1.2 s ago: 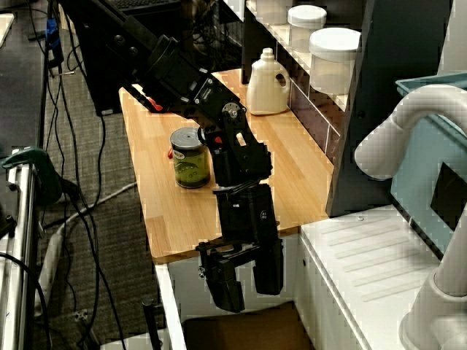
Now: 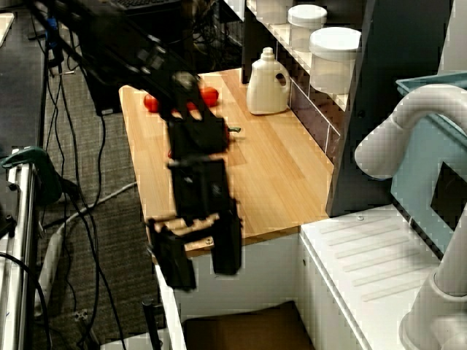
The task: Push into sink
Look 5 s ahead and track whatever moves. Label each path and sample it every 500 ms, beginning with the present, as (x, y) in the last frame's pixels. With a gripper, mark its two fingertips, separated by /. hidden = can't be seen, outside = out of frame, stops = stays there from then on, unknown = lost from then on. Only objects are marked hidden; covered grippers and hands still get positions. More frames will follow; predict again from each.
green tin can: (190, 157) (190, 157) (190, 157) (190, 157) (190, 157) (190, 157) (190, 157) (190, 157) (193, 160) (200, 166) (206, 171)
black robot gripper: (185, 289)/(223, 273) (158, 209)/(201, 199) (138, 145)/(185, 142) (137, 123)/(180, 119) (145, 101)/(184, 96) (153, 96)/(188, 91) (156, 97)/(179, 94) (158, 114)/(171, 112) (162, 132)/(171, 131) (172, 151)/(180, 150) (177, 165)/(186, 164)

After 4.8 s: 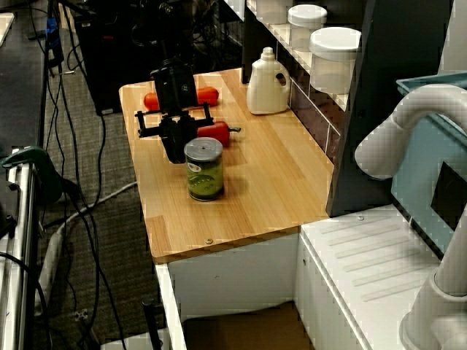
green tin can: (204, 169) (209, 173) (212, 175) (212, 175) (221, 187) (233, 201) (240, 209) (243, 212) (243, 212) (253, 243) (285, 342)
black robot gripper: (177, 163)/(186, 161) (178, 169)/(187, 168) (181, 171)/(190, 169) (190, 165)/(198, 163) (198, 180)/(207, 179) (205, 200)/(215, 198) (206, 213)/(216, 212) (205, 211)/(215, 209) (207, 189)/(217, 187) (217, 216)/(228, 214) (225, 244)/(237, 242)

